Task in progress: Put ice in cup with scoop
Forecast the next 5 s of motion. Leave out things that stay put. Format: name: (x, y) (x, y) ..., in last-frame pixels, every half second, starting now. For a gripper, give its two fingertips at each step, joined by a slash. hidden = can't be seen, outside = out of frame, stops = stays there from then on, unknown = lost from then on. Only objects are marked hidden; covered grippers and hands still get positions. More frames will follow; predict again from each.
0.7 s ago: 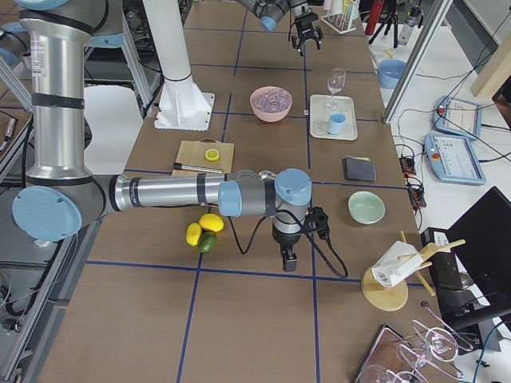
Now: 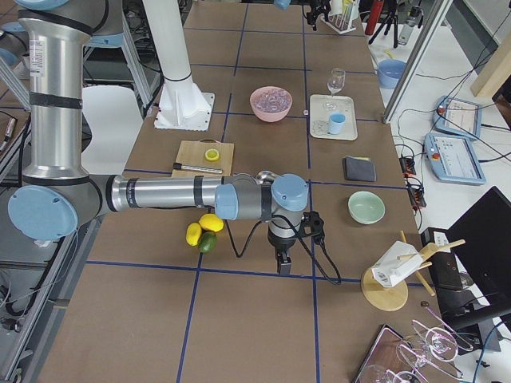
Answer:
robot's left gripper: (326, 23)/(315, 31) (315, 2)/(309, 10) outside/(296, 5) outside/(291, 5) outside outside outside stops

